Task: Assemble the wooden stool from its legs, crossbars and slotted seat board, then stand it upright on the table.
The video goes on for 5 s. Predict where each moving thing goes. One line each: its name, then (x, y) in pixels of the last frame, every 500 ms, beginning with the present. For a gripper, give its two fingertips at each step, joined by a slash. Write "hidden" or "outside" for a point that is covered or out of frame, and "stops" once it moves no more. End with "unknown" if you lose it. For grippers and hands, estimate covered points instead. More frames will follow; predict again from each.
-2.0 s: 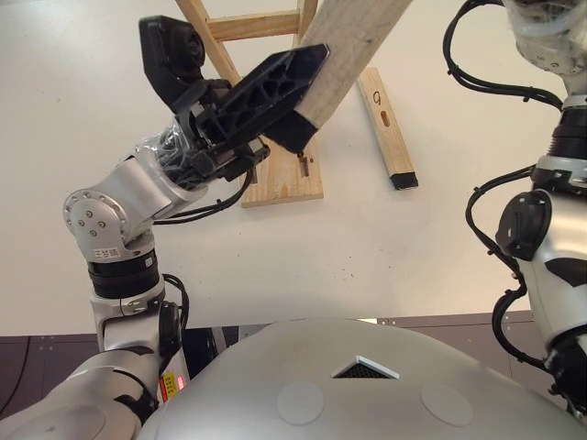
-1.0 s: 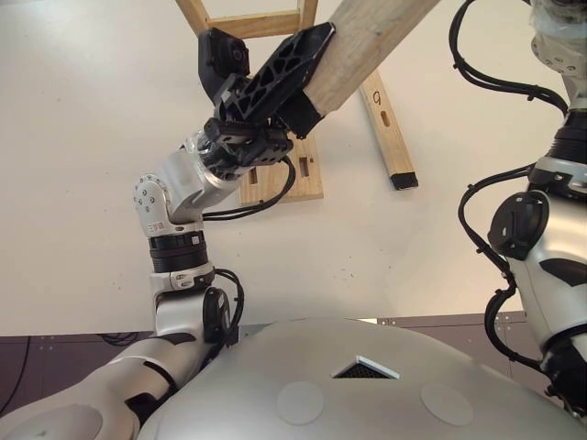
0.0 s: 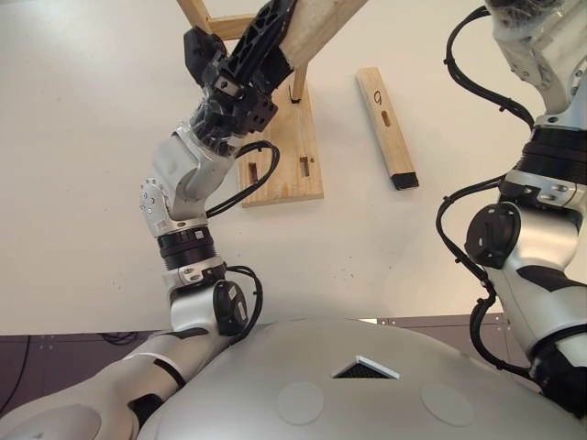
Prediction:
wooden leg with crossbar: (344, 0) (313, 2) (316, 6) (326, 10) (333, 23) (326, 67) (326, 89) (325, 102) (324, 112) (323, 122) (325, 124)
left gripper: (295, 0)/(300, 22) (266, 0)/(279, 4) (264, 6)/(280, 19) (270, 14)/(287, 42) (255, 21)/(270, 60) (184, 32)/(188, 62) (211, 65)/(211, 91) (210, 69)/(211, 94) (202, 66)/(204, 92) (194, 62)/(198, 89) (196, 66)/(200, 93)
right gripper: outside outside outside outside outside (330, 5)/(347, 0) (307, 29)/(316, 2) (297, 54)/(302, 21) (289, 80)/(292, 44) (282, 105)/(282, 67) (300, 130)/(304, 90)

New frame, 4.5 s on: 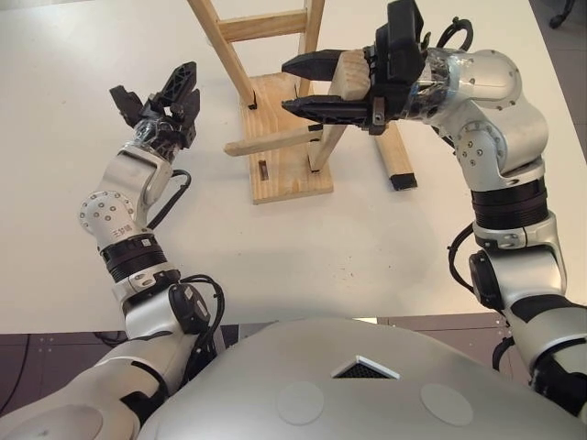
wooden leg marked 9: (387, 128) (387, 128) (387, 128) (392, 120) (416, 79) (439, 38) (449, 5) (404, 8) (358, 10) hidden (145, 72)
left gripper: (194, 62)/(198, 89) (196, 66)/(200, 93) (198, 70)/(202, 97) (192, 68)/(197, 93) (151, 44)/(164, 60) (110, 20)/(132, 27) (84, 0)/(111, 0) (112, 0)/(138, 0) (141, 0)/(164, 0) outside (119, 17)/(105, 16)
right gripper: (282, 105)/(282, 67) (300, 130)/(304, 90) (318, 155)/(326, 113) (338, 164)/(352, 122) (371, 107)/(390, 79) (403, 50)/(428, 35) (423, 9)/(450, 1) (390, 30)/(407, 5) (358, 51)/(364, 8) (338, 102)/(337, 39) (336, 131)/(333, 69)

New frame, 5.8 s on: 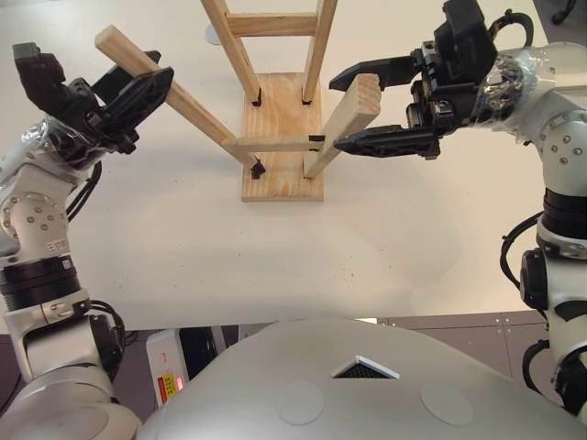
slotted wooden stool seat with two legs attached: (279, 95) (304, 93) (318, 89) (316, 92) (312, 91) (308, 86) (309, 88) (323, 75) (315, 82) (306, 89) (307, 77)
wooden leg with crossbar: (328, 130) (332, 129) (325, 119) (325, 124) (332, 124) (338, 113) (338, 115) (342, 96) (342, 102) (341, 107) (356, 95)
wooden leg marked 9: (179, 99) (186, 116) (173, 107) (158, 101) (167, 95) (182, 81) (195, 89) (197, 132) (189, 127) (182, 123) (172, 125)
left gripper: (172, 70)/(160, 53) (180, 116)/(165, 87) (164, 116)/(148, 87) (150, 111)/(134, 83) (160, 104)/(146, 72) (177, 89)/(165, 51) (189, 100)/(180, 58) (188, 141)/(180, 102) (178, 138)/(166, 103) (168, 135)/(151, 104) (163, 136)/(149, 98)
right gripper: (333, 144)/(329, 85) (329, 152)/(327, 95) (327, 133)/(330, 89) (338, 135)/(338, 94) (349, 138)/(345, 95) (356, 126)/(349, 82) (354, 127)/(349, 85) (358, 125)/(361, 81) (343, 133)/(348, 99) (328, 142)/(334, 117) (346, 131)/(352, 104)

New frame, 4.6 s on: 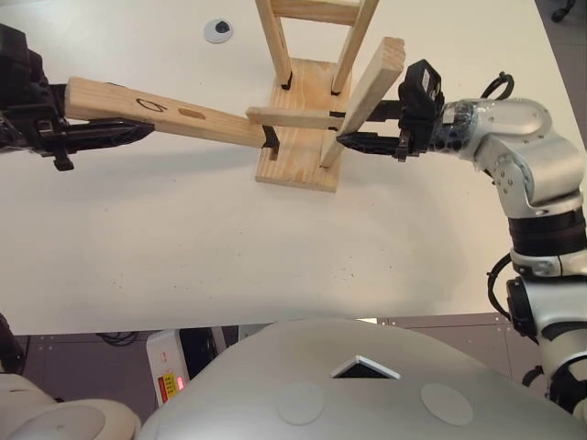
slotted wooden stool seat with two legs attached: (307, 86) (307, 77) (305, 77) (305, 78) (300, 79) (306, 85) (308, 87) (319, 89) stops
wooden leg with crossbar: (348, 103) (357, 95) (359, 93) (356, 93) (354, 96) (359, 104) (361, 108) (380, 107) (382, 104) (382, 101) (384, 99)
wooden leg marked 9: (169, 116) (175, 121) (189, 103) (200, 92) (214, 81) (234, 89) (239, 95) (256, 98) (257, 97) (260, 99) (265, 100)
left gripper: (155, 128)/(138, 93) (166, 132)/(152, 93) (180, 113)/(167, 72) (191, 103)/(179, 58) (213, 91)/(202, 49) (239, 101)/(237, 62) (246, 109)/(245, 70) (265, 113)/(263, 76) (268, 110)/(263, 74) (272, 110)/(265, 75) (277, 111)/(270, 76)
right gripper: (337, 138)/(343, 114) (347, 131)/(352, 103) (351, 129)/(353, 99) (350, 129)/(352, 100) (347, 133)/(350, 104) (343, 154)/(349, 114) (345, 165)/(349, 117) (382, 159)/(383, 125) outside (282, 86)/(287, 79) (284, 102)/(288, 96)

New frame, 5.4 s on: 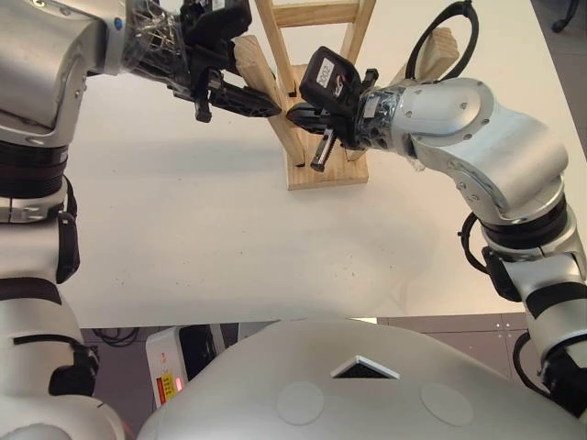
slotted wooden stool seat with two legs attached: (321, 88) (327, 77) (325, 73) (331, 86) (342, 109) (353, 132) (354, 132) (342, 136) (327, 125) (327, 125) (327, 117)
wooden leg with crossbar: (385, 98) (396, 87) (393, 80) (365, 98) (324, 132) (283, 166) (284, 165) (244, 161) (213, 148) (216, 145) (215, 126)
wooden leg marked 9: (269, 101) (279, 91) (277, 86) (266, 83) (251, 81) (236, 79) (237, 78) (229, 68) (213, 53) (216, 52) (219, 46)
left gripper: (282, 111)/(273, 77) (294, 103)/(285, 70) (280, 35)/(270, 23) (246, 3)/(236, 1) (201, 2)/(193, 3) (156, 2)/(150, 5) (215, 125)/(209, 126) (244, 180)/(240, 176) (191, 140)/(185, 137) (249, 184)/(233, 169) (257, 172)/(241, 160)
right gripper: (286, 115)/(290, 110) outside (410, 18)/(407, 0) (380, 32)/(379, 16) (330, 54)/(333, 44) (280, 76)/(286, 71) (402, 30)/(408, 28) (414, 115)/(418, 109) (374, 109)/(377, 101) (364, 182)/(372, 157) (351, 170)/(359, 156)

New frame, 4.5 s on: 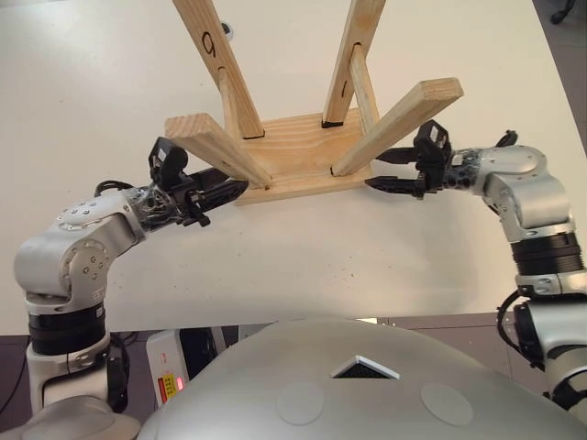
slotted wooden stool seat with two legs attached: (327, 125) (327, 117) (301, 117) (280, 117) (280, 117) (280, 117) (272, 102) (252, 66) (257, 16) (280, 23) (283, 21)
wooden leg with crossbar: (216, 145) (215, 126) (211, 87) (207, 55) (207, 55) (207, 54) (207, 54) hidden (183, 70) (205, 82) (207, 82)
wooden leg marked 9: (216, 52) (219, 46) (226, 81) (232, 109) (232, 109) (231, 109) (231, 109) hidden hidden (221, 31) (222, 29)
left gripper: (249, 184)/(233, 169) (257, 172)/(241, 160) (225, 107)/(215, 110) (201, 62)/(193, 74) (209, 99)/(193, 98) (217, 136)/(193, 122) (201, 127)/(179, 120) (150, 49)/(147, 81) (105, 0)/(110, 0) (69, 0)/(83, 0) (91, 60)/(85, 73)
right gripper: (364, 182)/(372, 157) (351, 170)/(359, 156) (341, 134)/(347, 131) (332, 110)/(338, 114) (331, 131)/(341, 126) (331, 152)/(343, 138) (338, 137)/(352, 128) (356, 69)/(370, 87) (360, 0)/(367, 0) (347, 13)/(349, 24) (456, 0)/(452, 5)

